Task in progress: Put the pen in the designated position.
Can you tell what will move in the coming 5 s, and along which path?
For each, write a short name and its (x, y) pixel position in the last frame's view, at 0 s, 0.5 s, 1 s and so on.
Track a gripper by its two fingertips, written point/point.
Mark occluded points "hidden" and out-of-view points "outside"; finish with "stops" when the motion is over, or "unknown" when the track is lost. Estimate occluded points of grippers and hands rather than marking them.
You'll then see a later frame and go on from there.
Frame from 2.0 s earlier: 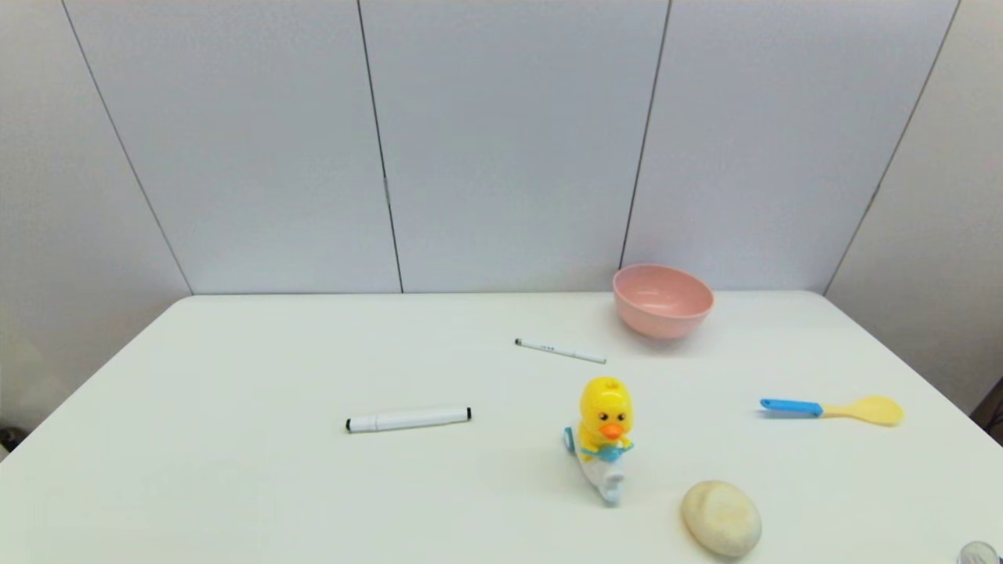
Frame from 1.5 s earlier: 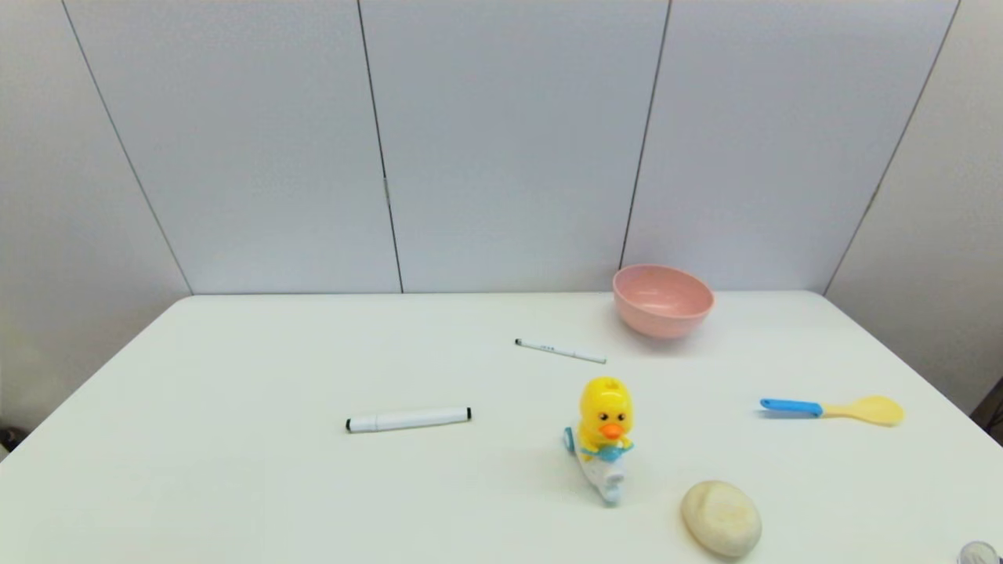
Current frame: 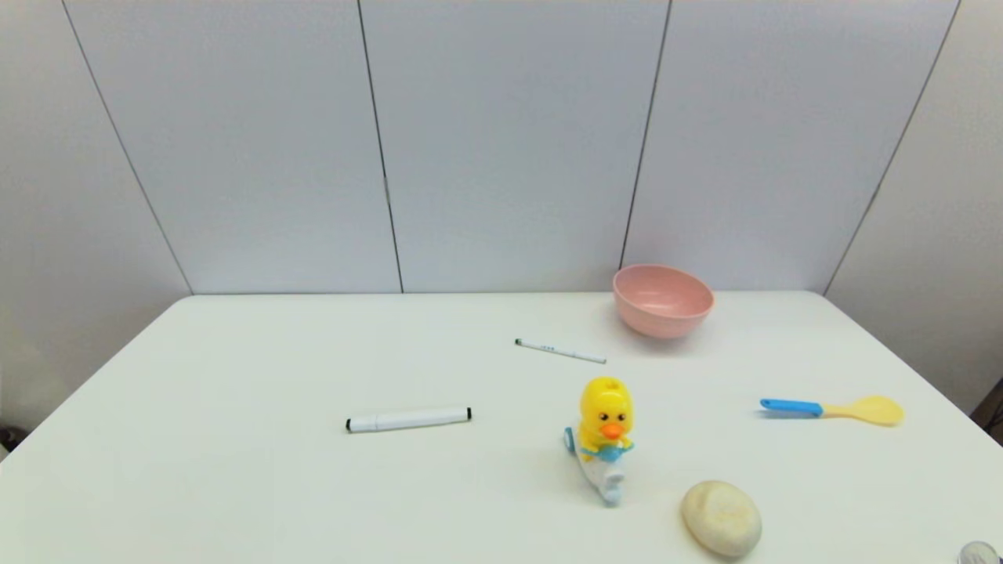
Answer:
robot's left gripper: outside outside/(95, 517) (166, 327)/(243, 388) (340, 261)/(381, 314) (425, 275)/(444, 325) (471, 275)/(482, 325) (505, 284)/(518, 332) (539, 285)/(553, 331) (554, 310)/(570, 354) (553, 315)/(570, 360) (550, 317)/(567, 361)

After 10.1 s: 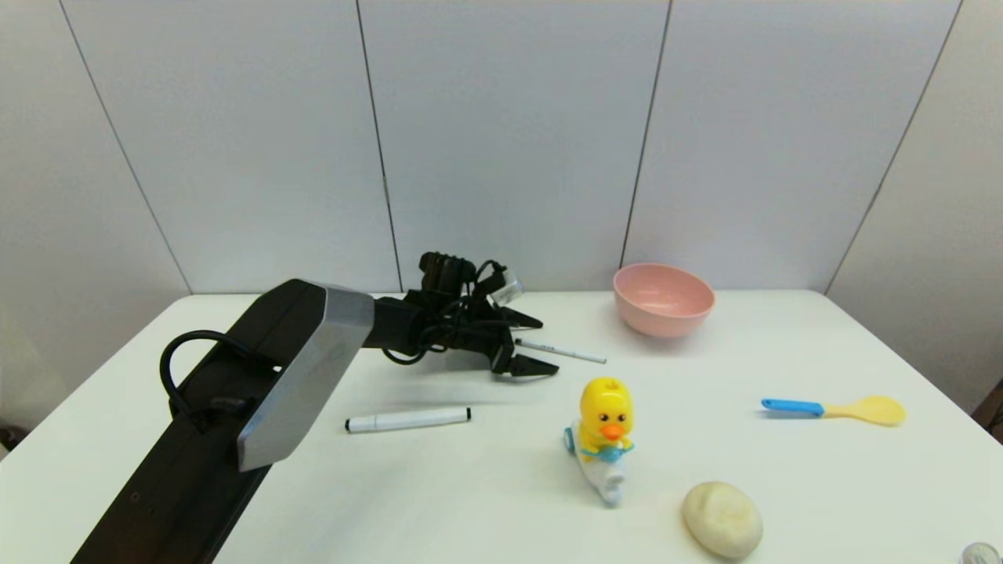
thin white pen: (561, 351) (561, 351) (559, 341) (557, 331) (530, 328) (473, 333) (417, 327) (382, 323) (351, 324) (318, 335) (285, 352)
robot's left gripper: (546, 326)/(563, 369) (549, 333)/(559, 360) (554, 344)/(554, 346) (554, 336)/(554, 338) (534, 322)/(534, 323) (462, 332)/(462, 333) (405, 327)/(405, 329) (376, 321)/(377, 323) (338, 319)/(339, 320) (312, 330)/(314, 331) (267, 356)/(269, 357)

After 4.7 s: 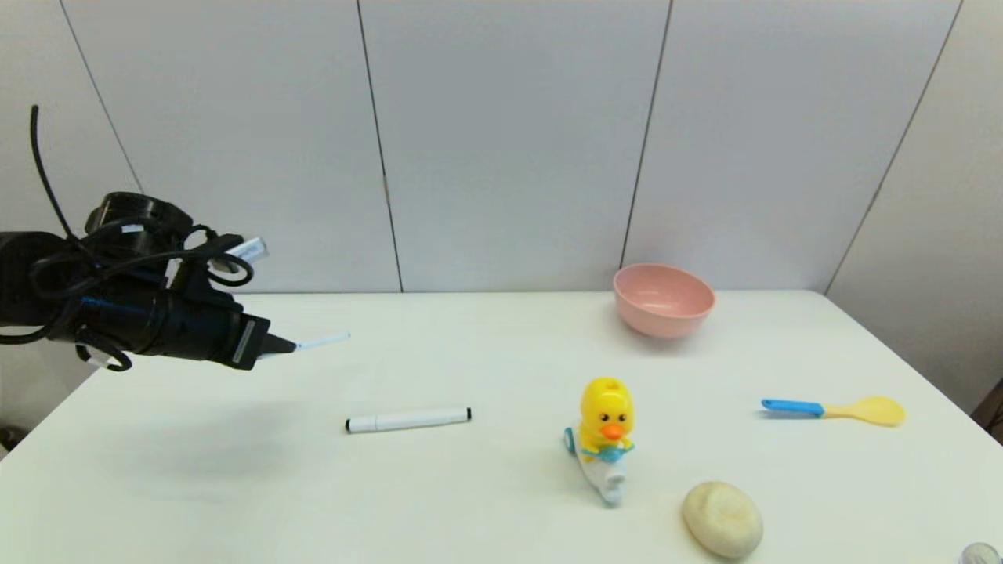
thin white pen: (303, 346) (270, 357) (280, 382) (287, 405) (293, 412) (309, 415) (317, 419) (317, 424) (314, 429) stops
robot's left gripper: (294, 344)/(296, 345) (256, 359)/(259, 359) (264, 386)/(267, 386) (276, 415)/(279, 415) (283, 421)/(286, 421) (302, 419)/(304, 419) (311, 425)/(313, 425) (310, 431)/(313, 431) (311, 435)/(314, 435) (311, 442)/(314, 442) (313, 443)/(316, 443)

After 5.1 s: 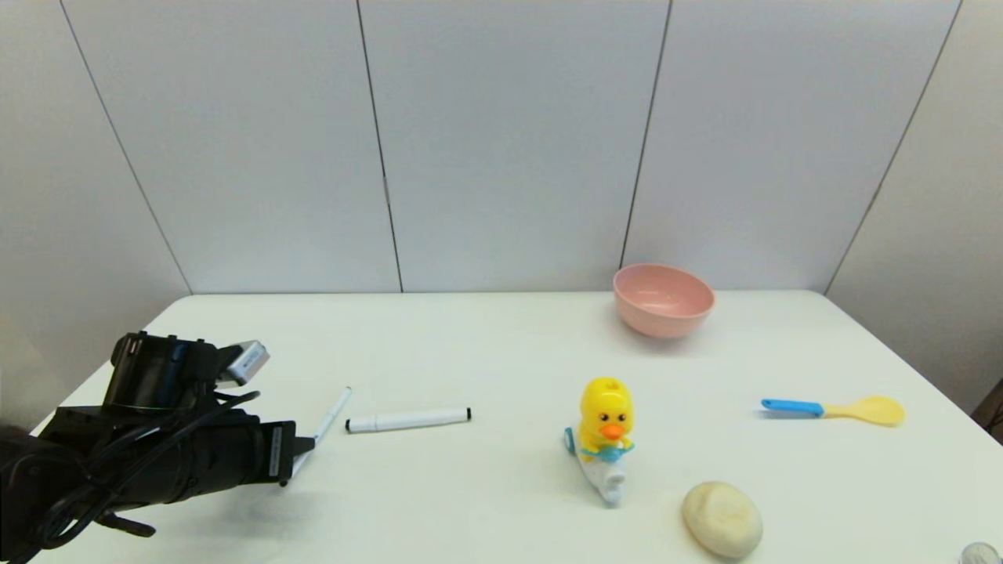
robot's left gripper: (314, 443)/(317, 443) (313, 434)/(319, 434) (291, 433)/(335, 430) (245, 385)/(310, 378) (172, 292)/(259, 296) (3, 217)/(117, 252) outside/(48, 462) outside outside stops

